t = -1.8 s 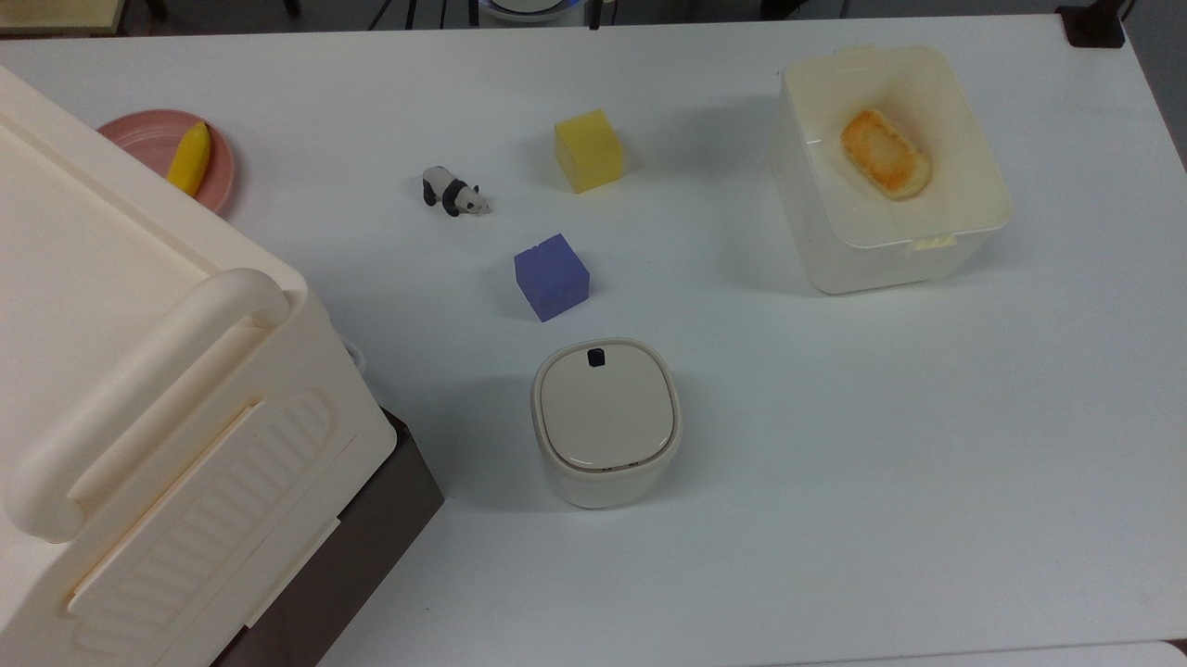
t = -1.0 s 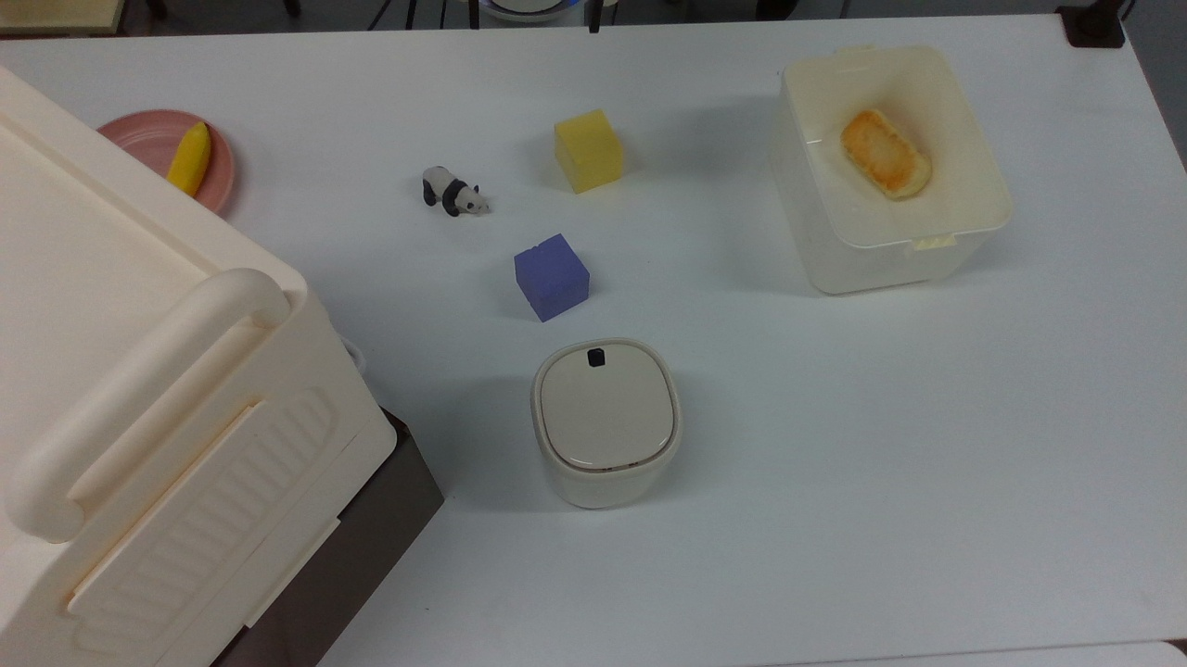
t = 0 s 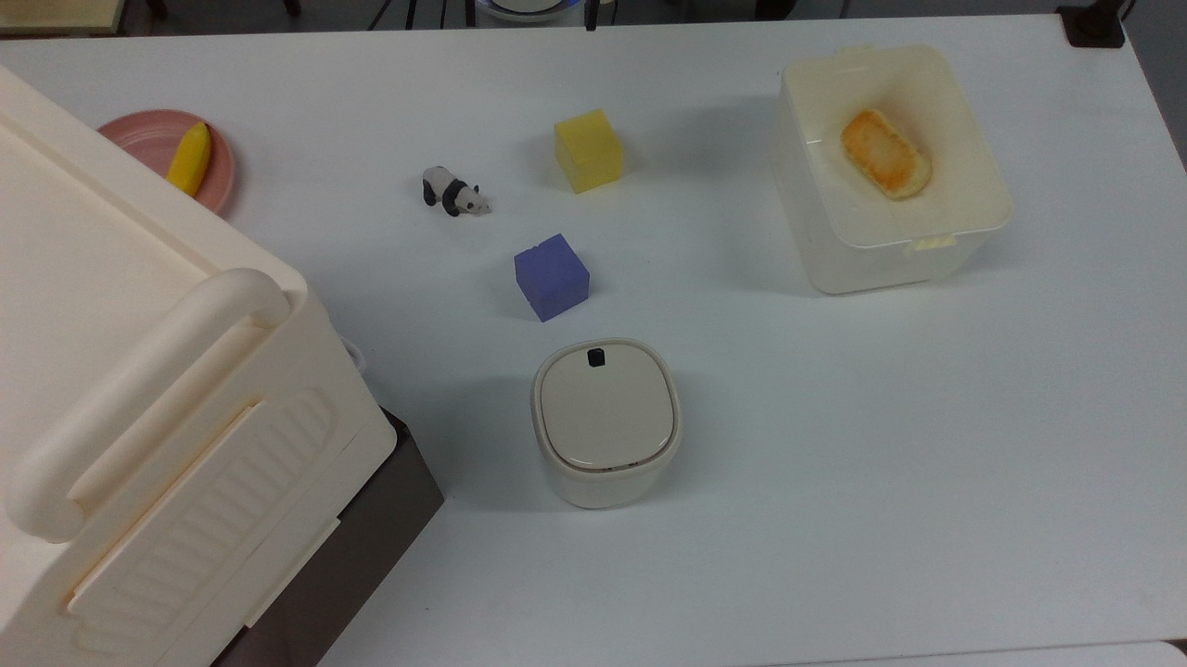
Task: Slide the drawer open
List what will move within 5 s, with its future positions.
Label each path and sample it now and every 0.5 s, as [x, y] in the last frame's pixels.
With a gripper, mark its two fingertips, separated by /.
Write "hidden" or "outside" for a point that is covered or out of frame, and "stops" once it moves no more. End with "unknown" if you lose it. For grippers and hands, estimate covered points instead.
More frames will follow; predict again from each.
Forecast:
gripper: [471, 21]/[582, 25] [462, 20]/[573, 25] [463, 21]/[573, 25] [462, 26]/[572, 31] [408, 106]/[514, 117] [341, 155]/[444, 173] [368, 84]/[466, 104] [292, 130]/[381, 150] [251, 185]/[323, 193] [243, 239]/[303, 232] [227, 243]/[286, 234]

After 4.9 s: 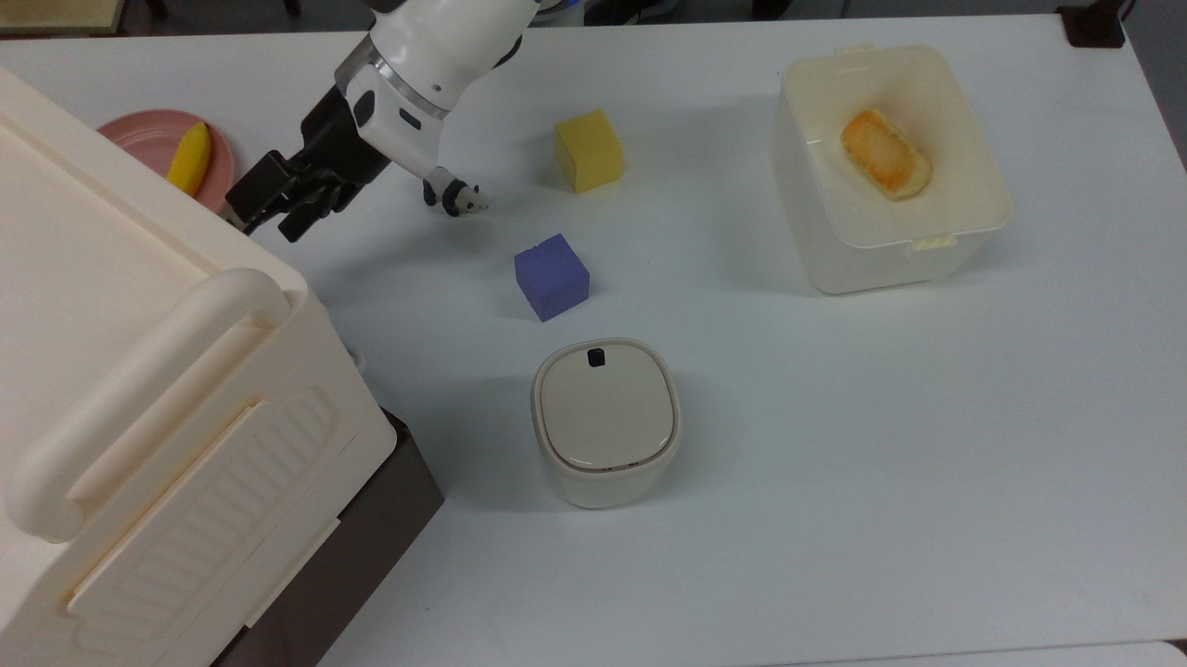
gripper: [227, 243]/[286, 233] [227, 244]/[285, 234] [247, 298]/[306, 285] [253, 310]/[306, 296] [263, 313]/[314, 299] [268, 315]/[307, 305] [274, 316]/[298, 309] [278, 314]/[288, 312] [278, 314]/[288, 312] [280, 313]/[291, 311] [289, 304]/[300, 301]

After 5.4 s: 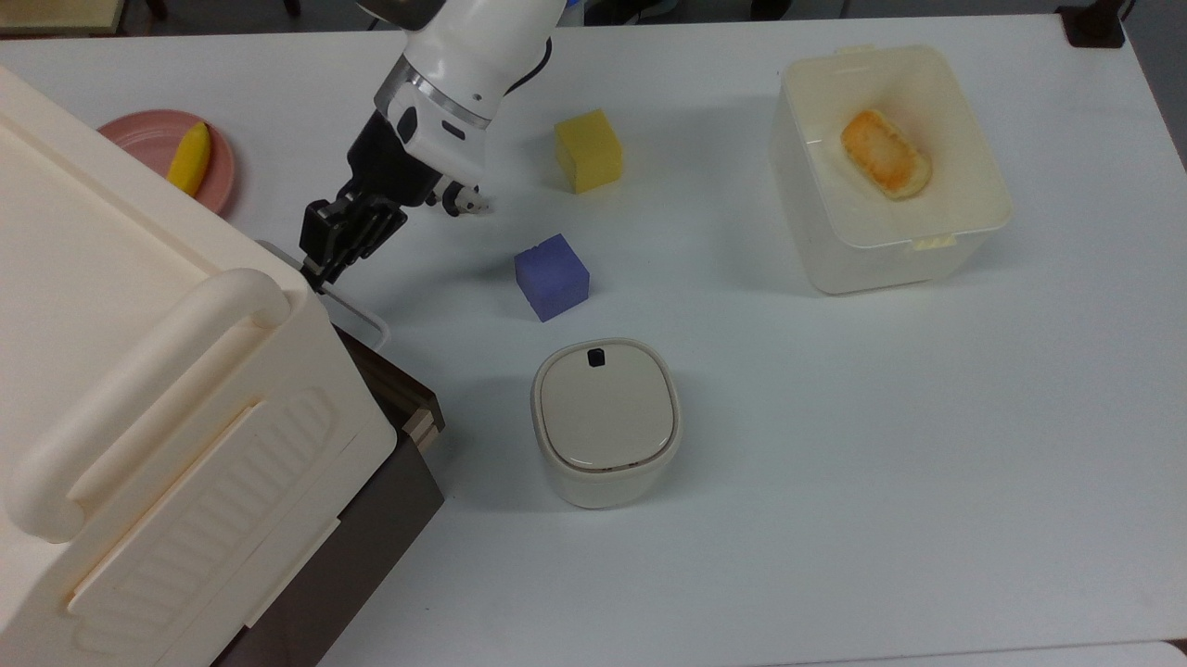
brown wooden drawer with white handle: [189, 428] [208, 408] [227, 389] [241, 376] stops
gripper: [304, 289]/[314, 287] [324, 271]/[333, 269] [342, 254]/[351, 252] [362, 237]/[370, 236] [387, 233]/[410, 230] [386, 232]/[414, 228] [387, 200]/[429, 204] [446, 22]/[520, 30] [443, 6]/[537, 14] [464, 14]/[568, 25] [471, 23]/[574, 33]

